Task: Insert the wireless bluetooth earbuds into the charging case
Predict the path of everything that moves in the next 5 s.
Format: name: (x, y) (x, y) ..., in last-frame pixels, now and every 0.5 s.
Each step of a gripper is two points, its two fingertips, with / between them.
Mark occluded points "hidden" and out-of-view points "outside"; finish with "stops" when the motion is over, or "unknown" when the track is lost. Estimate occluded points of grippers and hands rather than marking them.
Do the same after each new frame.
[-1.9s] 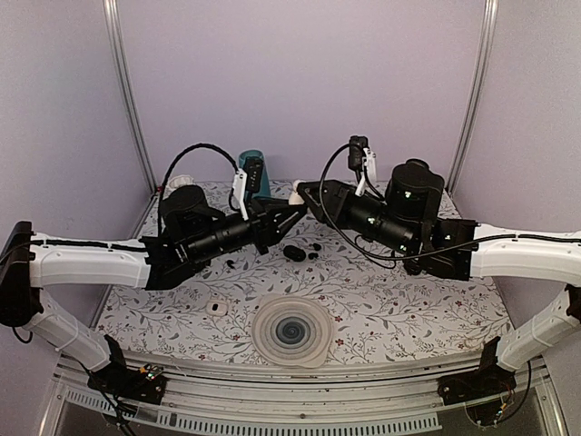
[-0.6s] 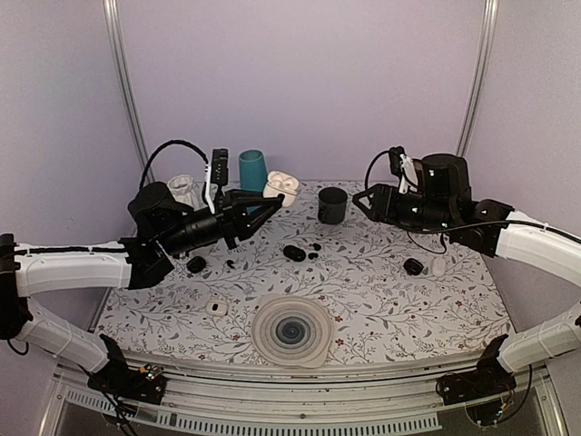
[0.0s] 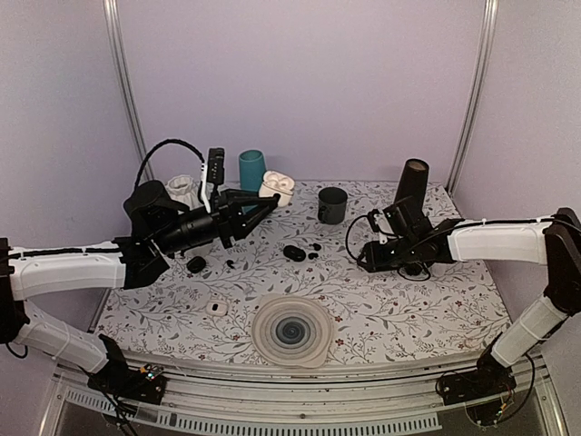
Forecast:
white charging case: (277, 188) (272, 188) (272, 187) (271, 187) (271, 189) (271, 190) (271, 190) (271, 190) (270, 194) (284, 213) (294, 218)
white earbud: (363, 282) hidden (363, 282) (363, 282) (363, 282) (363, 282) (363, 282) (361, 282) (361, 271) (355, 241) (335, 219)
robot's left gripper: (273, 197)/(275, 201) (268, 197)/(270, 201) (268, 197)/(270, 200) (267, 196)/(270, 200) (267, 198)/(270, 202) (267, 199)/(270, 202) (267, 198)/(270, 202) (267, 199)/(269, 202) (265, 202)/(268, 205) (280, 222)/(283, 225) (290, 227)/(292, 230)
robot's right gripper: (358, 261)/(370, 260) (362, 278)/(371, 276) (363, 274)/(371, 273) (364, 275)/(371, 273) (364, 275)/(373, 273) (365, 276)/(375, 276) (360, 278)/(368, 278) (361, 277)/(365, 277) (362, 266)/(367, 265) (352, 221)/(357, 220) (335, 208)/(341, 206)

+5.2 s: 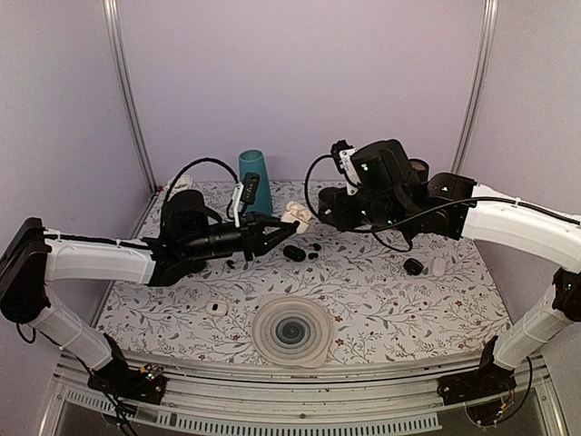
white charging case: (296, 217) (298, 213) (299, 213) (298, 213) (297, 213) (297, 212) (296, 208) (296, 204) stops
white earbud: (326, 213) (317, 213) (309, 211) (305, 211) (303, 210) (301, 210) hidden (302, 201) (301, 200) hidden hidden
robot's left gripper: (291, 225)/(294, 228) (293, 220)/(296, 223) (294, 220)/(296, 223) (294, 219)/(296, 222) (294, 219)/(296, 221) (292, 219)/(295, 222) (291, 214)/(294, 217) (291, 213)/(293, 216) (289, 213)/(289, 217) (289, 211)/(288, 216) (289, 208)/(288, 212)
robot's right gripper: (329, 204)/(334, 202) (317, 204)/(323, 202) (312, 207)/(318, 204) (308, 208)/(314, 205) (301, 209)/(308, 205) (297, 209)/(308, 204) (299, 200)/(312, 195) (318, 180)/(334, 177) (314, 188)/(321, 184) (309, 201)/(304, 196) (306, 203)/(301, 198)

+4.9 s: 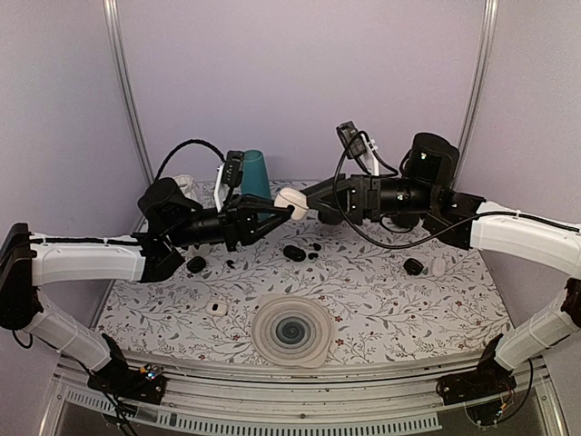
white charging case: (291, 203) (293, 201) (295, 198) (297, 196) (298, 195) (301, 200) (306, 206) (329, 205) (347, 233) (343, 261) (341, 271)
robot's left gripper: (289, 208)/(288, 212) (291, 206)/(290, 209) (293, 204)/(293, 206) (295, 203)/(294, 204) (296, 202)/(296, 203) (297, 201)/(296, 202) (293, 197)/(296, 202) (272, 192)/(282, 198) (263, 196)/(277, 202) (255, 197)/(270, 205) (255, 203)/(272, 209)
robot's right gripper: (307, 203)/(301, 198) (304, 202)/(306, 196) (303, 199)/(306, 195) (303, 197)/(306, 194) (303, 196)/(305, 195) (303, 196)/(305, 194) (309, 205)/(312, 205) (331, 201)/(334, 201) (349, 231)/(354, 232) (345, 259)/(350, 261) (341, 266)/(346, 268)

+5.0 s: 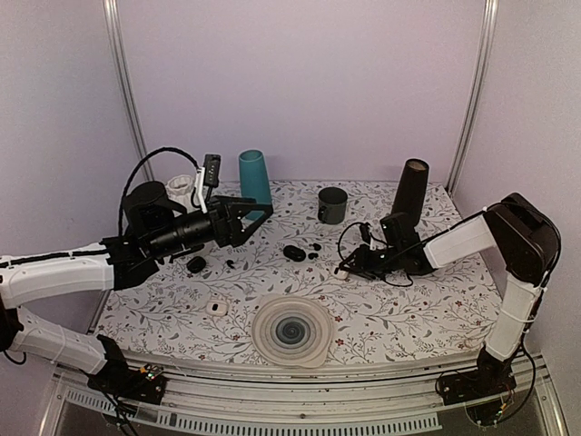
black oval charging case: (294, 253) (294, 253) (294, 253) (294, 253) (294, 253) hidden hidden hidden hidden (318, 236) (321, 236)
robot's left gripper: (255, 202)/(271, 209) (265, 216)/(284, 221) (270, 224)/(294, 227) (274, 237)/(301, 244) (274, 250)/(298, 261) (278, 251)/(301, 262) (281, 250)/(305, 260) (284, 249)/(303, 256) (277, 251)/(296, 260) (305, 226)/(321, 244) (320, 228)/(334, 252)
robot's right gripper: (341, 266)/(346, 268) (342, 268)/(355, 273) (348, 248)/(370, 253) (368, 216)/(392, 220) (382, 198)/(405, 203) (385, 198)/(408, 203) (384, 201)/(407, 206) (382, 204)/(405, 208) (366, 218)/(388, 223) (344, 223)/(358, 228) (327, 229)/(338, 231)

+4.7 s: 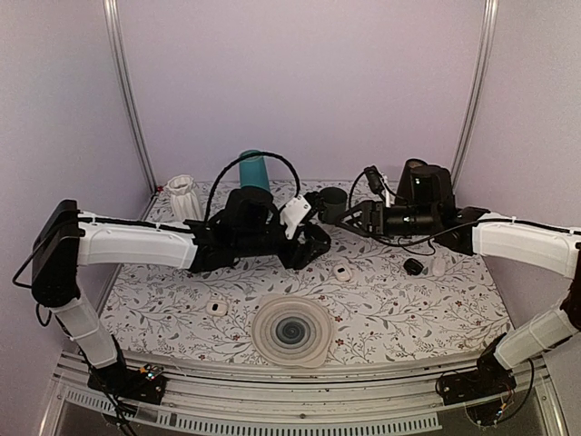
black oval charging case: (318, 236) (323, 236) (322, 234) (321, 231) (322, 220) (322, 210) (315, 213) (308, 216) stops
robot's left gripper: (312, 227)/(327, 248) (320, 229)/(334, 253) (318, 224)/(332, 248) (316, 223)/(332, 249) (309, 222)/(330, 253) (289, 205)/(300, 220) (298, 207)/(299, 217) (303, 212)/(303, 217) stops
robot's right gripper: (334, 222)/(347, 226) (323, 232)/(333, 233) (324, 240)/(331, 241) (322, 238)/(326, 239) (325, 226)/(329, 226) (328, 213)/(331, 212) (318, 220)/(320, 217) (313, 221)/(316, 217) stops

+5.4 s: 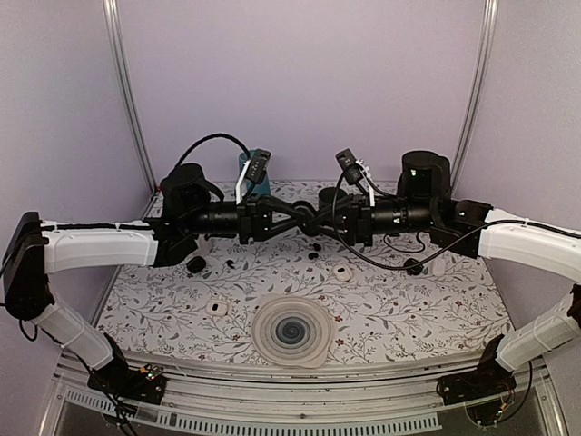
black oval charging case: (306, 218) (307, 216) (307, 211) (305, 209) (304, 208) (309, 203) (305, 203) (303, 210) stops
robot's right gripper: (310, 224)/(314, 217) (317, 214)/(323, 209) (320, 206)/(326, 202) (318, 207)/(320, 205) (316, 209)/(317, 209) (318, 206)/(319, 205) (317, 200)/(318, 199) (316, 207)/(318, 205) (316, 209)/(317, 208) (314, 209)/(316, 207) (308, 211)/(321, 197)

